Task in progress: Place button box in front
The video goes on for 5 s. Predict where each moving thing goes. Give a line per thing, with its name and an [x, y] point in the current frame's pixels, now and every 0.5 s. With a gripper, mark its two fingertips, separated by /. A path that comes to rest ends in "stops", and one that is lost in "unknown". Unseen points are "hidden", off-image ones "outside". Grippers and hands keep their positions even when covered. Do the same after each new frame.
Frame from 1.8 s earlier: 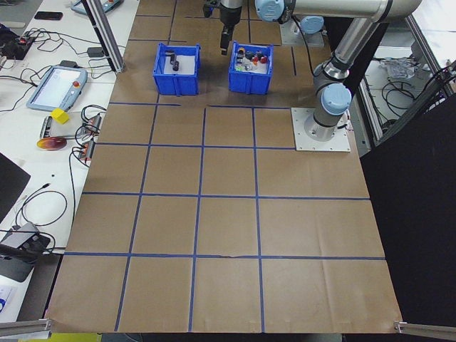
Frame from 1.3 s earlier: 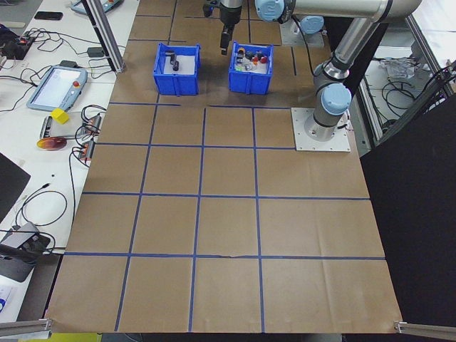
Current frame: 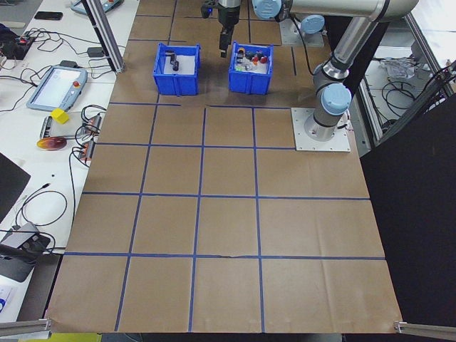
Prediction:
blue bin with colorful buttons: [251, 68] [251, 68] [251, 68] [251, 68] [251, 68] [251, 68] [251, 68] [250, 67] [246, 61] [234, 62] [207, 66]
blue bin with dark parts: [177, 69] [177, 69] [177, 69] [177, 69] [177, 69] [177, 69] [177, 69] [175, 65] [168, 52] [164, 29] [172, 9]
left gripper: outside outside outside [178, 38]/[198, 41] [183, 52]/[204, 52] [188, 60]/[207, 59] [192, 62]/[204, 62] [192, 58]/[198, 58] [187, 45]/[192, 45] [182, 20]/[187, 20] outside
right gripper: [223, 57]/[226, 48] [228, 53]/[238, 50] [232, 50]/[249, 51] [241, 53]/[261, 55] [251, 59]/[271, 60] [257, 62]/[277, 63] [263, 63]/[276, 64] [266, 63]/[272, 64] [263, 59]/[268, 60] [253, 62]/[258, 63] [228, 66]/[233, 67]

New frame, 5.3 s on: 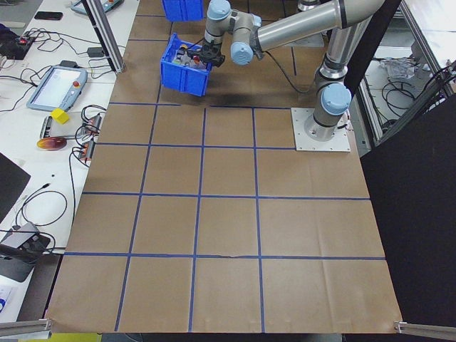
blue bin with colorful buttons: [186, 66] [181, 63] [176, 60] [174, 59] [175, 61] stops
blue bin with dark parts: [182, 3] [192, 3] [201, 3] [207, 4] [209, 5] [212, 6] [218, 10] [224, 15] [228, 28] [232, 41] [235, 51]
left gripper: outside outside outside outside outside outside outside [240, 8]/[245, 8] [245, 20]/[249, 20] [250, 32]/[254, 32] [253, 42]/[257, 42]
right gripper: [207, 67]/[212, 68] [201, 62]/[206, 63] [194, 57]/[199, 58] [191, 55]/[196, 56] [192, 56]/[197, 56] [192, 56]/[197, 57] [198, 47]/[210, 52] [204, 39]/[223, 48] [214, 45]/[227, 47] [225, 51]/[232, 47] [232, 56]/[235, 47]

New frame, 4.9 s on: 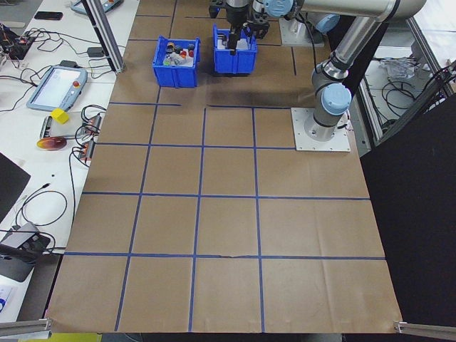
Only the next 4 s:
left gripper: [253, 41]/[257, 41] [252, 44]/[257, 44] [252, 47]/[257, 47] [249, 48]/[257, 48] [244, 47]/[259, 48] outside outside outside outside

